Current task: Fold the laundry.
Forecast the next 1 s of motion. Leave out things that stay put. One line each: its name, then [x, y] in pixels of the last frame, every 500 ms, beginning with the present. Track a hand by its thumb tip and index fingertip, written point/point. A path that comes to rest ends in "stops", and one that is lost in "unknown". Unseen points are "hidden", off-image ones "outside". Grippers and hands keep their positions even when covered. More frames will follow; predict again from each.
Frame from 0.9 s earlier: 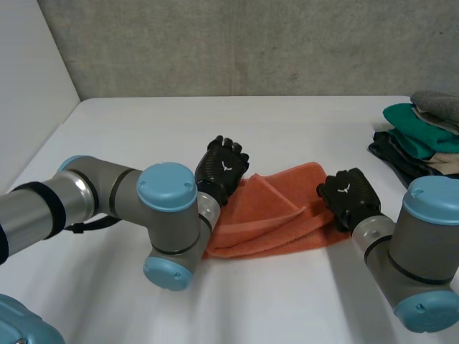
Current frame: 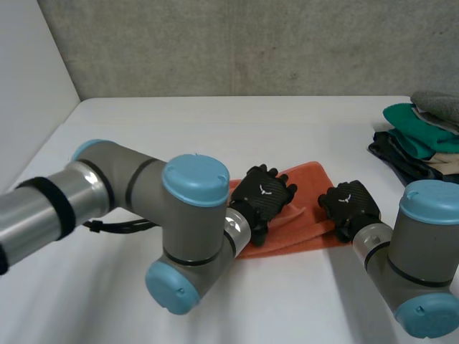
orange towel: [273, 214] [260, 211] [250, 215]
left black-gloved robot hand: [283, 214]/[294, 191] [188, 156]/[193, 130] [184, 160]/[196, 125]
right black-gloved robot hand: [330, 221]/[321, 204] [326, 220]/[317, 206] [303, 186]/[295, 165]

